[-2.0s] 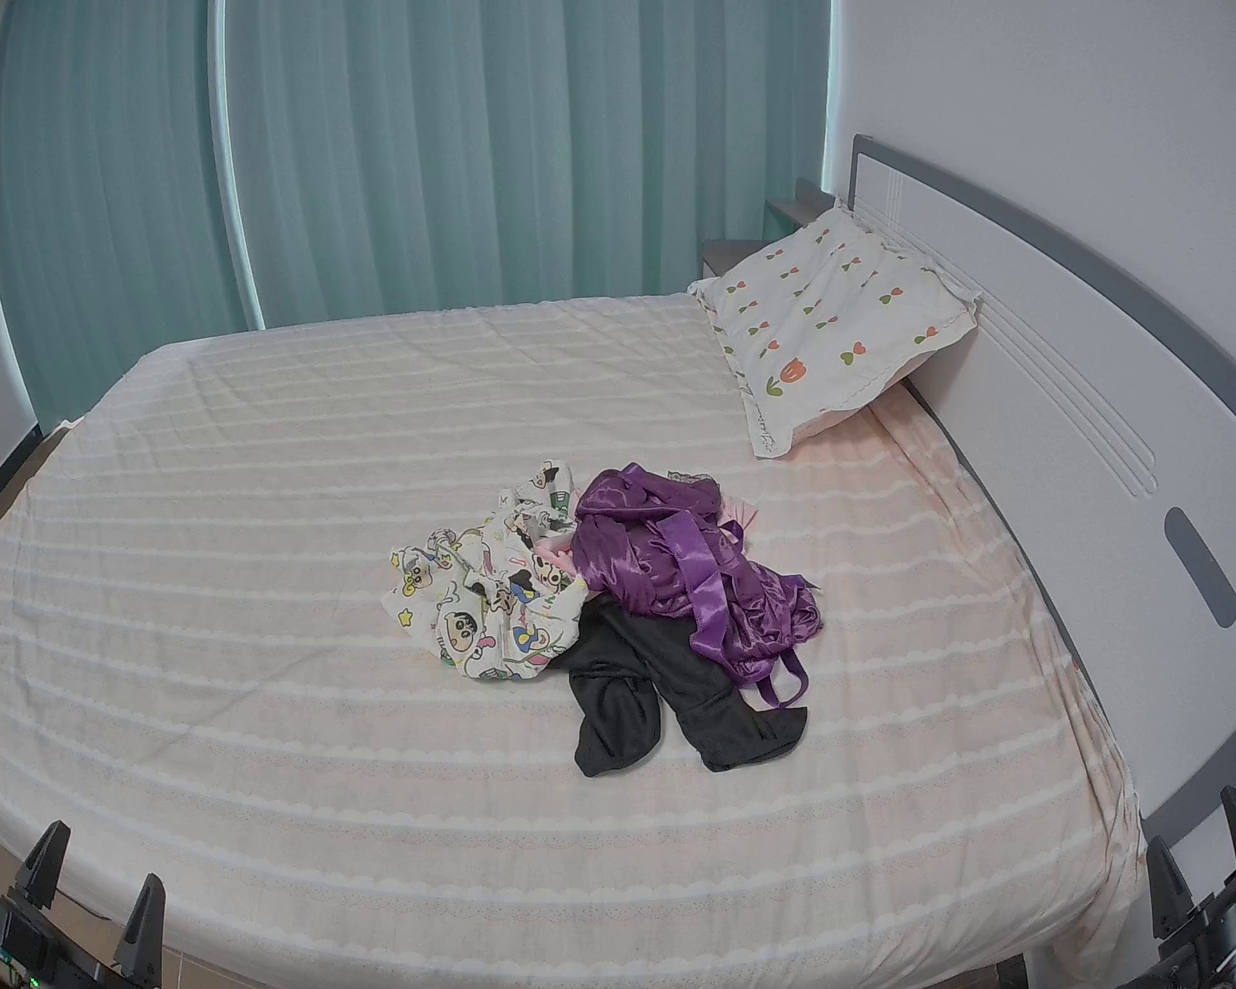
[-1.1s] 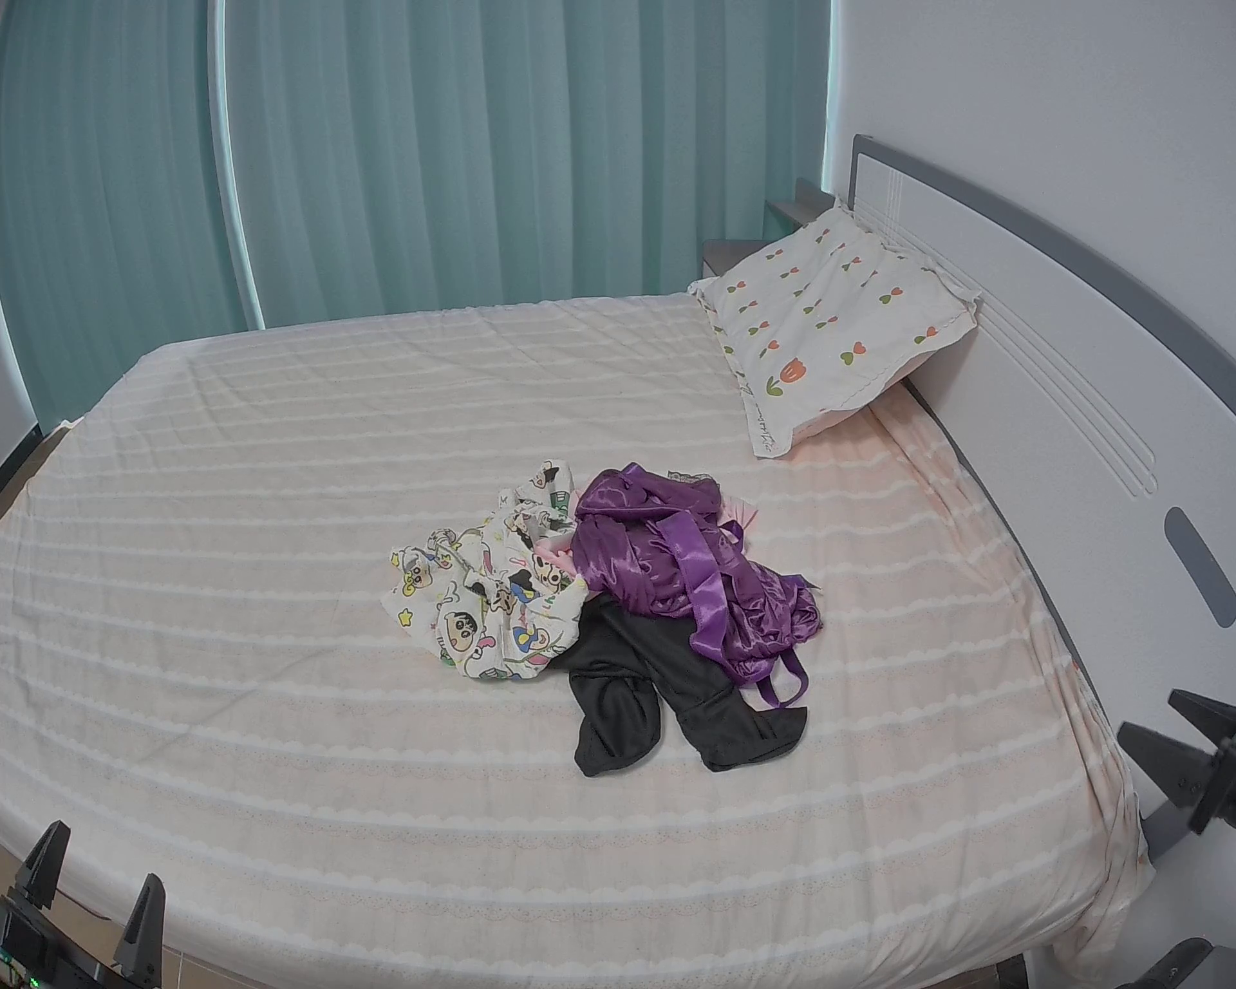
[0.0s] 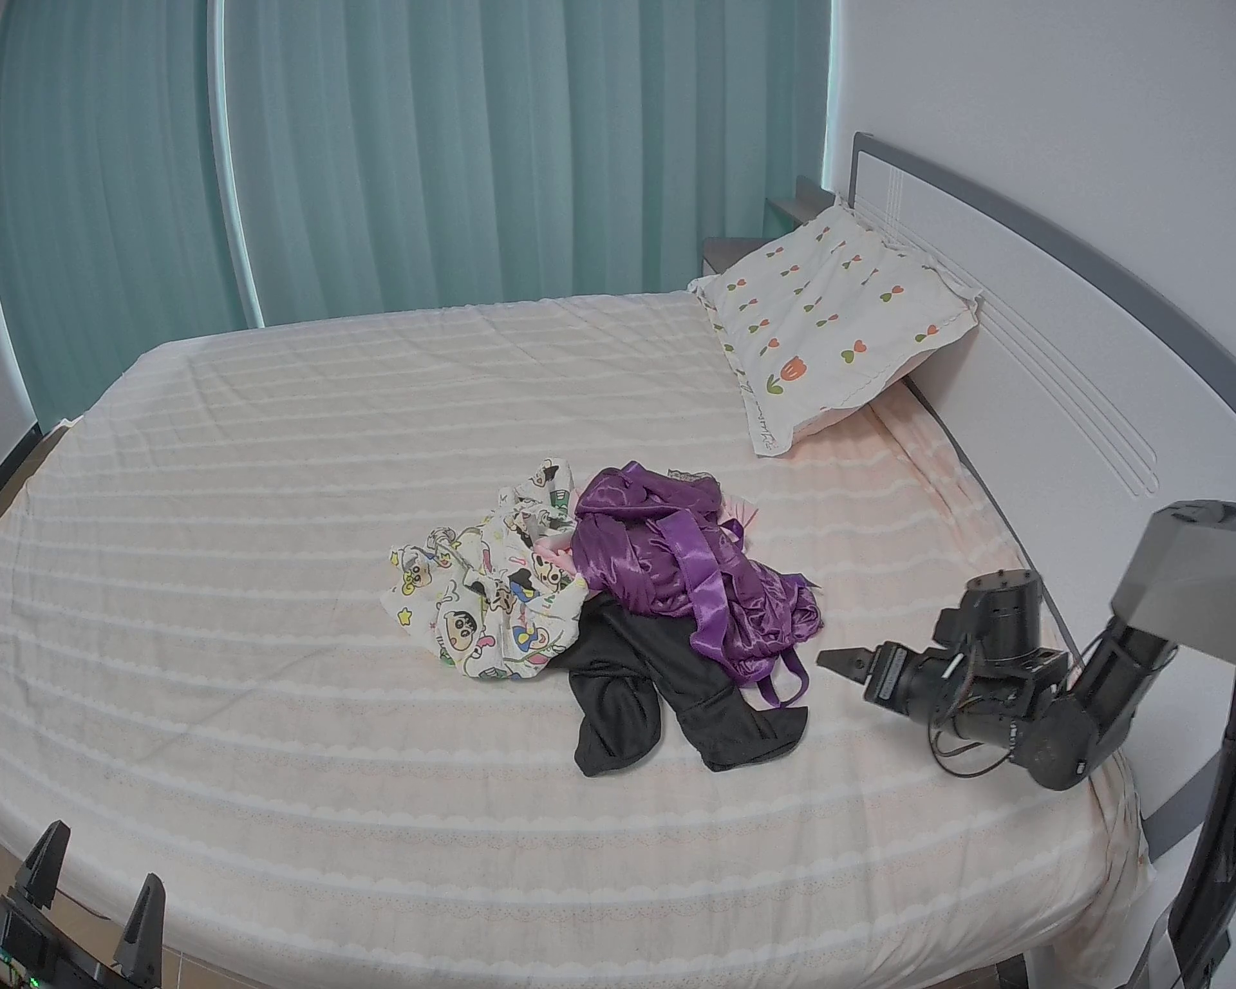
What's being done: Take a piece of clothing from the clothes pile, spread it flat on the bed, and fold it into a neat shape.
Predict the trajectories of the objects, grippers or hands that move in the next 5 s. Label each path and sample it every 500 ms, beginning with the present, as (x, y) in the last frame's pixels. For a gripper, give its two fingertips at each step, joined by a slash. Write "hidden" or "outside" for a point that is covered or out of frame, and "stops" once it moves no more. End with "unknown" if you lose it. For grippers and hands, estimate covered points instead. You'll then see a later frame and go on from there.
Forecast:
black T-shirt: (661, 676) (661, 676) (659, 677) (657, 678) (661, 680) (678, 686) (703, 697) stops
robot's left gripper: (64, 825)/(152, 876) (64, 825)/(152, 876) (64, 825)/(152, 876) (64, 825)/(152, 876) (64, 825)/(152, 876) (64, 825)/(153, 876) (62, 822)/(155, 878) (37, 776)/(129, 853) (141, 806)/(233, 888) (246, 776)/(332, 837) (374, 775)/(466, 801)
robot's right gripper: (824, 655)/(888, 685) (754, 704)/(822, 728) (715, 708)/(787, 729) (717, 721)/(760, 733) (758, 753)/(763, 754) (811, 754)/(816, 757) (858, 777)/(862, 779) (858, 741)/(861, 744) (853, 743)/(856, 746) (857, 740)/(860, 744) (861, 732)/(864, 736)

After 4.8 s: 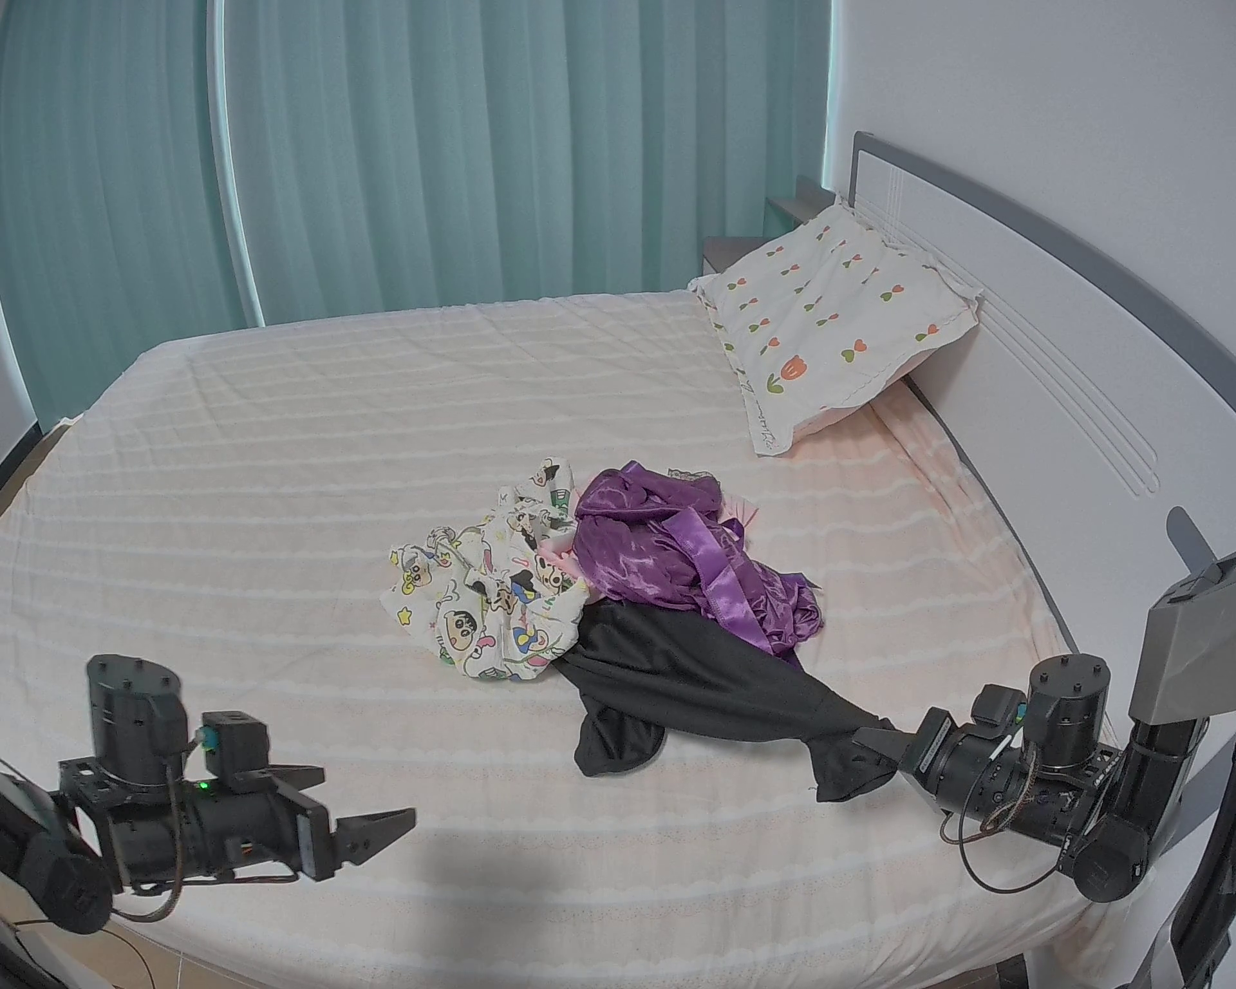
black T-shirt: (703, 690) (703, 690) (703, 690) (703, 690) (703, 690) (705, 692) (709, 699) (713, 706) (715, 720) (715, 735) (699, 722)
robot's left gripper: (319, 774)/(408, 814) (430, 768)/(524, 784) (518, 741)/(608, 752) (565, 737)/(652, 749) (605, 743)/(624, 746) (581, 738)/(587, 737) (494, 519)/(500, 516) (396, 503)/(401, 499) (461, 639)/(467, 637) (480, 661)/(485, 659) (480, 671)/(485, 668)
robot's right gripper: (860, 733)/(863, 737) (861, 731)/(865, 734) (862, 728)/(866, 731) (863, 727)/(866, 730) (863, 727)/(866, 731) (863, 724)/(866, 728) (957, 485)/(957, 491) (983, 501)/(983, 506) (886, 631)/(887, 635) (901, 624)/(902, 628) (893, 634)/(894, 639)

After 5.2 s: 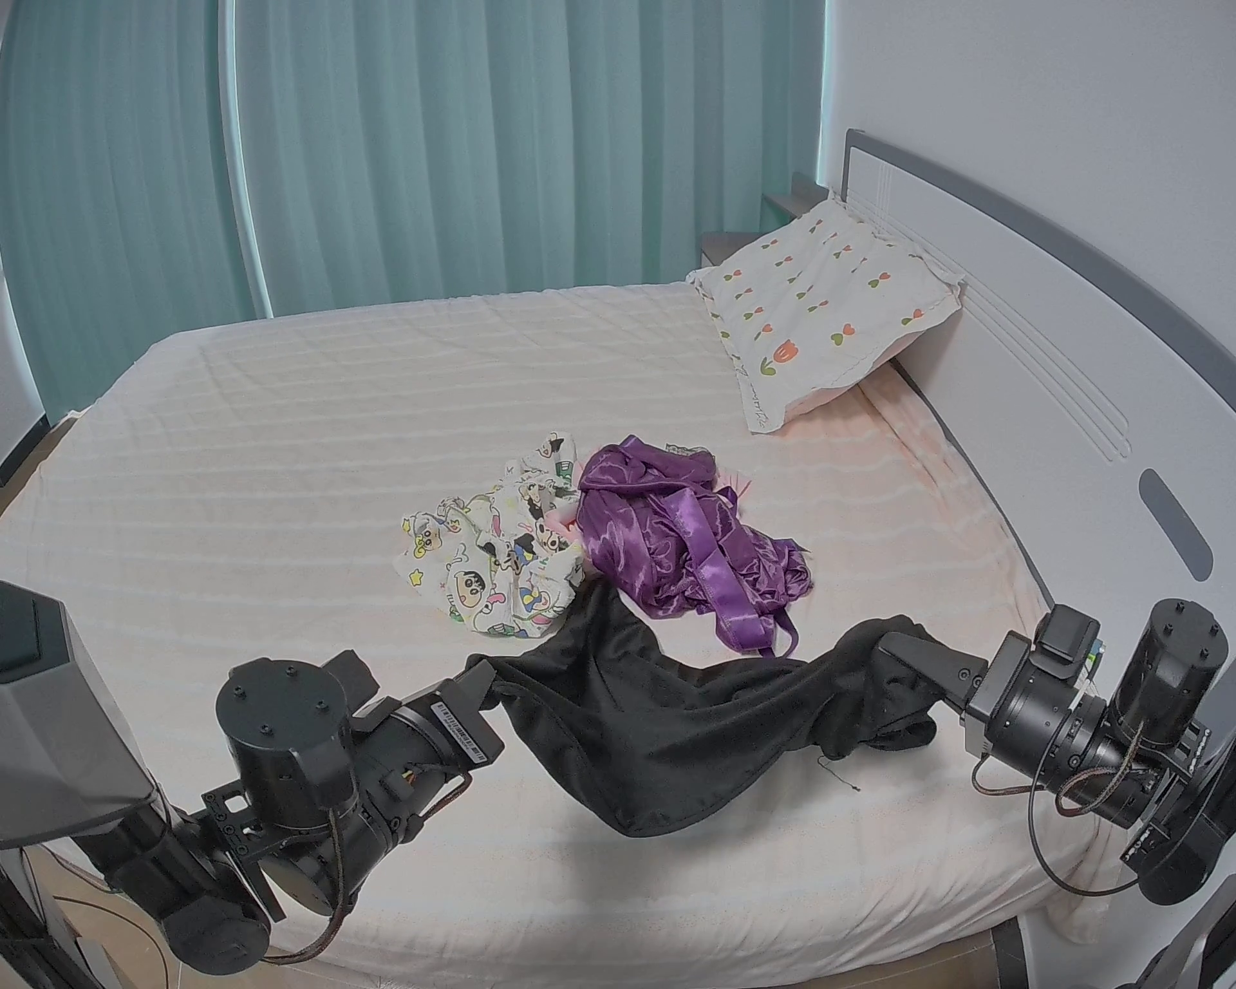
black T-shirt: (689, 713) (689, 711) (705, 709) (715, 716) (724, 720) (728, 722) (728, 728) (734, 730) (739, 722) (734, 707) (757, 699)
robot's left gripper: (479, 671)/(485, 669) (479, 667)/(484, 664) (475, 659)/(480, 656) (469, 649)/(474, 646) (464, 644)/(469, 641) (461, 646)/(466, 643) (457, 646)/(462, 643) (459, 651)/(464, 648) (465, 660)/(471, 658) (458, 645)/(464, 642) (409, 594)/(415, 591)
robot's right gripper: (889, 639)/(890, 643) (886, 642)/(887, 646) (887, 640)/(888, 644) (888, 635)/(890, 639) (892, 632)/(894, 636) (896, 628)/(898, 631) (895, 636)/(896, 639) (898, 633)/(900, 636) (897, 635)/(899, 639) (947, 588)/(947, 592) (1045, 489)/(1043, 494)

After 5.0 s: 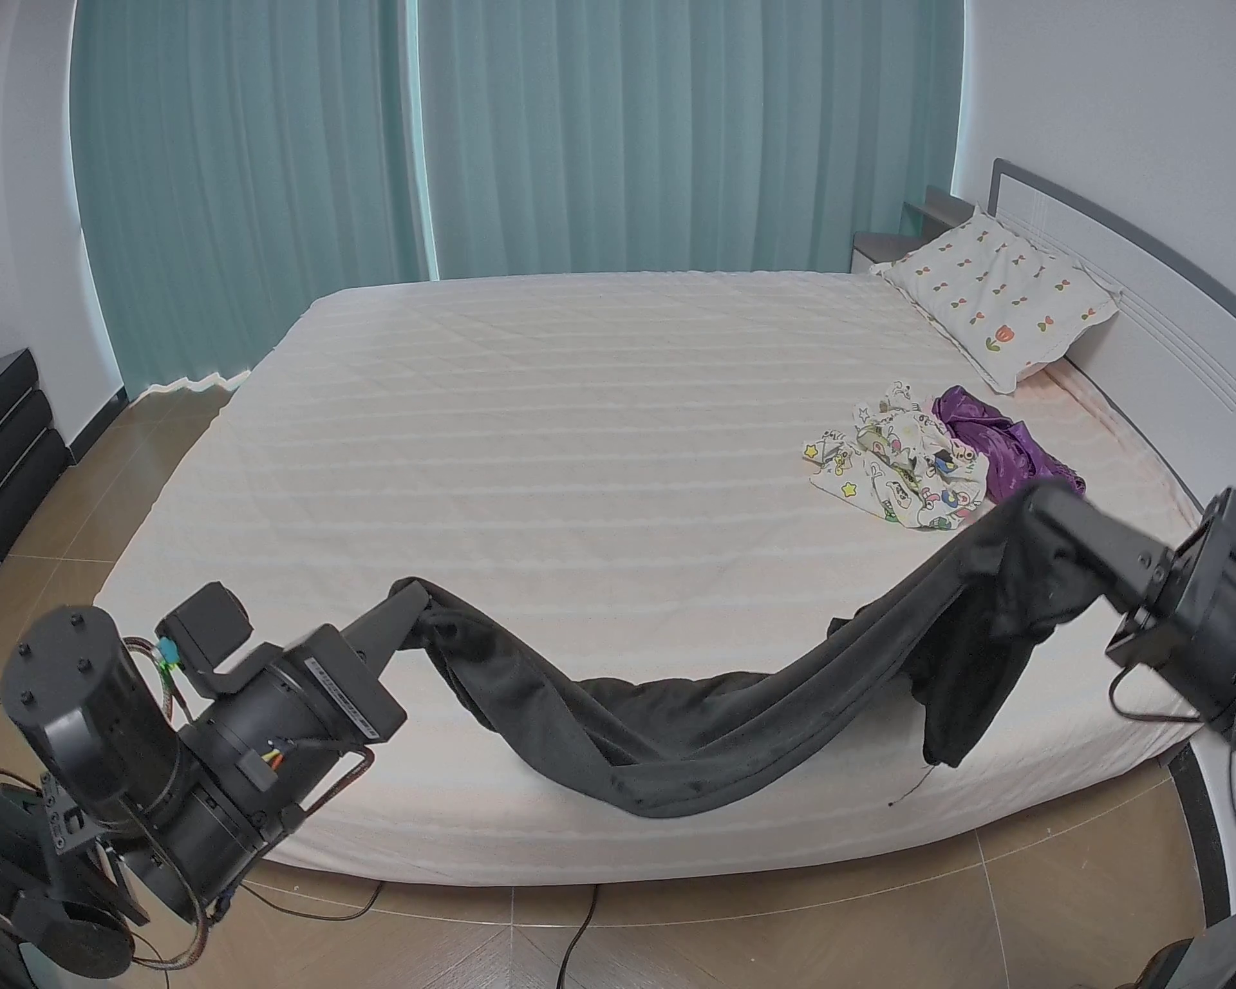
black T-shirt: (757, 699) (811, 583) (724, 604) (707, 627) (712, 688) (709, 742) (705, 759) (705, 758) (705, 752) (705, 733) (705, 722)
robot's left gripper: (409, 594)/(415, 591) (331, 488)/(336, 483) (351, 456)/(357, 451) (390, 452)/(395, 448) (442, 518)/(447, 515) (427, 571)/(498, 524) (379, 607)/(444, 558) (373, 738)/(441, 685) (387, 808)/(452, 758) (402, 830)/(472, 784) (418, 837)/(497, 803)
robot's right gripper: (1045, 489)/(1043, 494) (1107, 138)/(1106, 148) (972, 276)/(974, 284) (927, 296)/(929, 303) (882, 349)/(884, 354) (839, 406)/(878, 469) (873, 506)/(916, 564) (895, 605)/(937, 665) (910, 657)/(938, 725) stops

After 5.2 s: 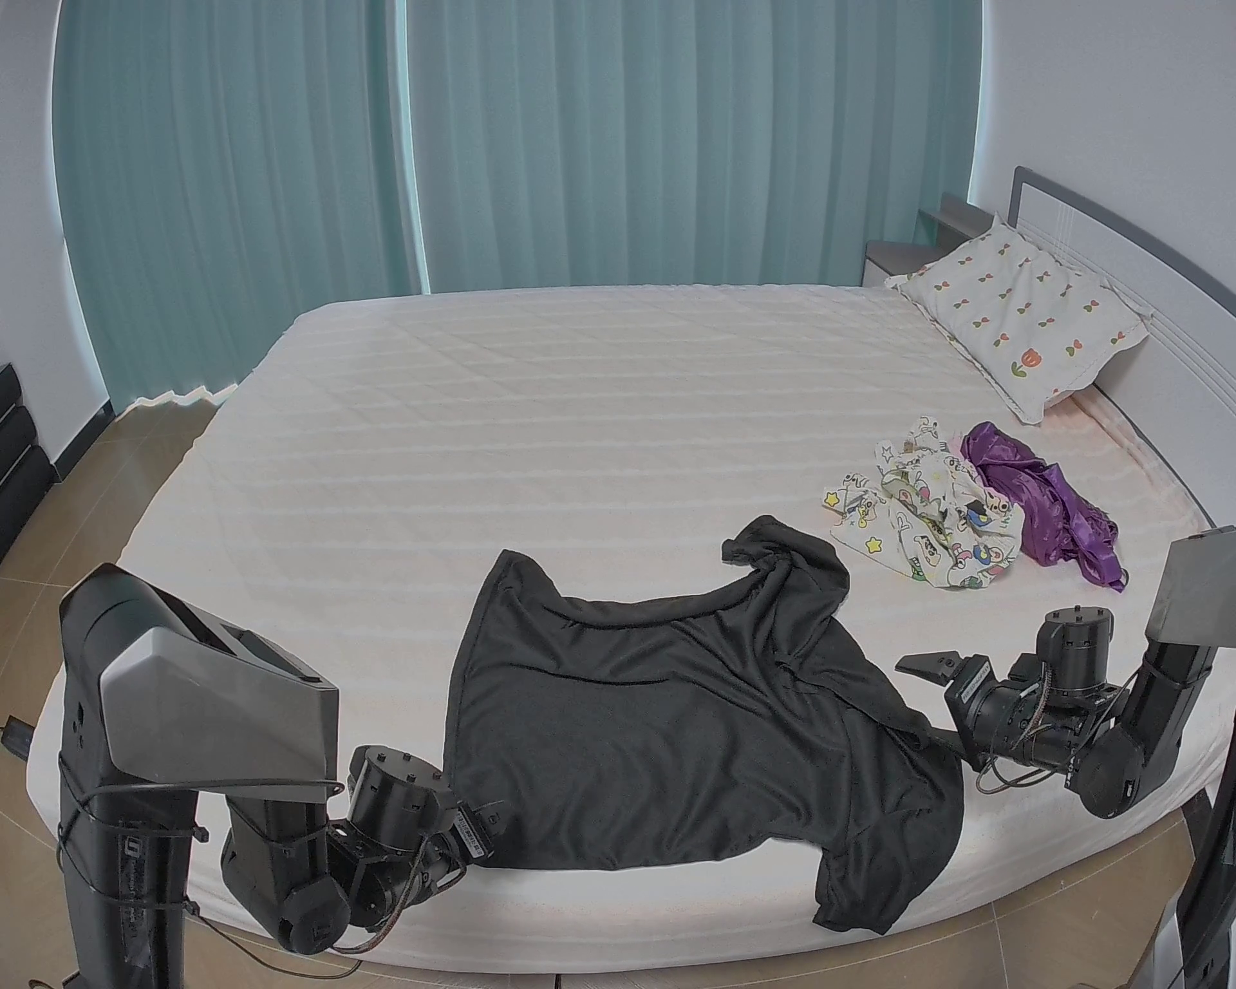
black T-shirt: (705, 722) (705, 722) (697, 730) (693, 734) (691, 740) (689, 746) (690, 778) (691, 806) (691, 806) (698, 801) (702, 798)
robot's left gripper: (422, 839)/(501, 807) (445, 838)/(451, 836) (401, 892)/(406, 891) (381, 899)/(387, 899) (351, 855)/(443, 844) (361, 805)/(445, 774) (378, 812)/(457, 777) (403, 819)/(474, 772) stops
robot's right gripper: (902, 663)/(932, 729) (901, 663)/(931, 729) (904, 663)/(934, 729) (904, 663)/(934, 729) (904, 663)/(934, 729) (903, 665)/(933, 730) (878, 670)/(914, 731) (810, 661)/(861, 712) (781, 662)/(837, 707) (854, 660)/(857, 662) (913, 622)/(916, 625)

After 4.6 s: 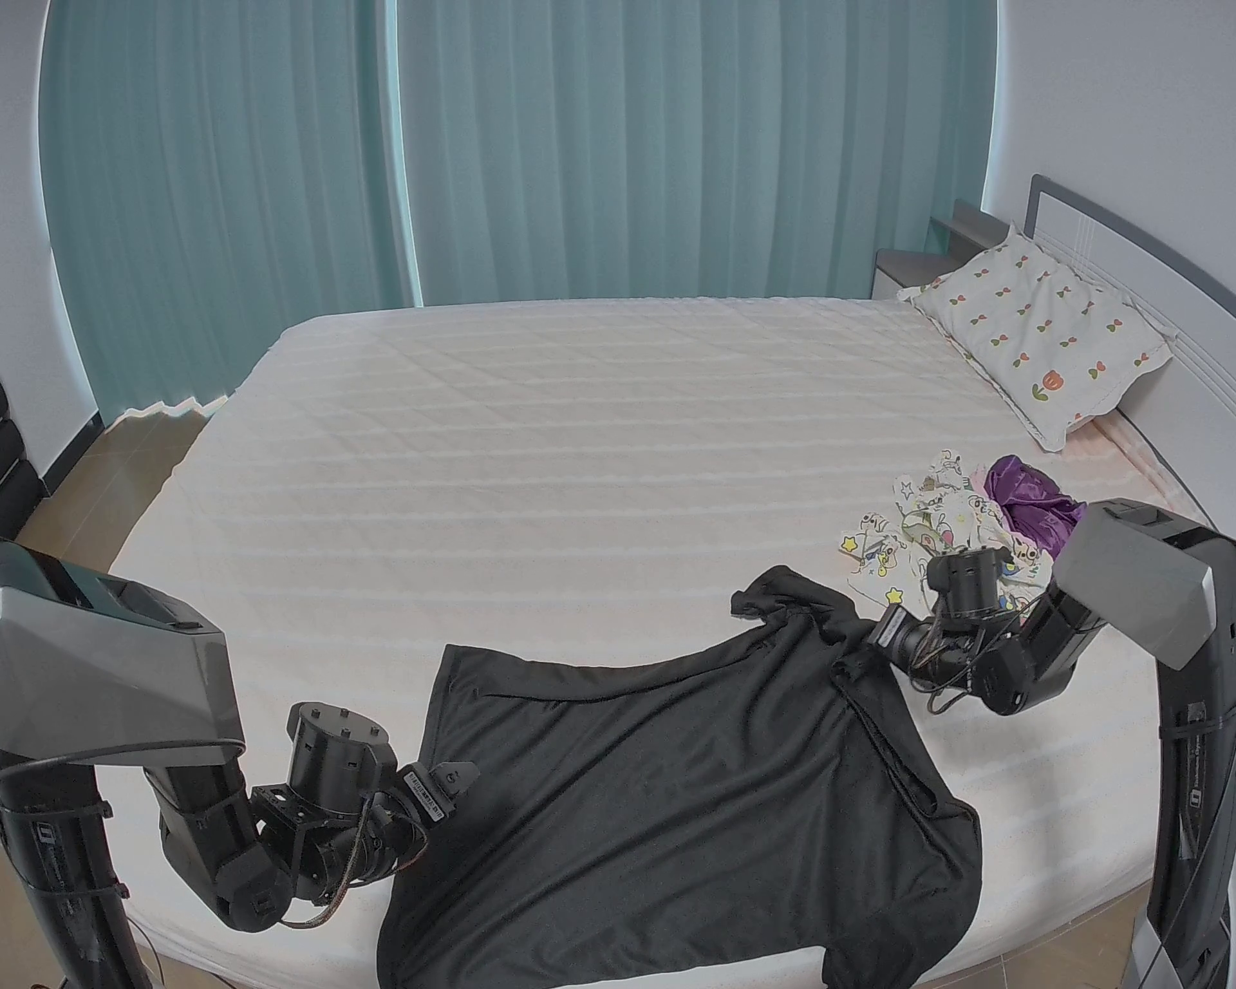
robot's right gripper: (875, 642)/(878, 644) (916, 627)/(923, 633) (923, 631)/(971, 671) (915, 729)/(971, 749) (919, 788)/(944, 793) (973, 783)/(976, 784) (963, 792)/(1007, 812) (1003, 791)/(1010, 796) (1023, 782)/(1032, 788) (1019, 725)/(1059, 764) (982, 689)/(1018, 736)

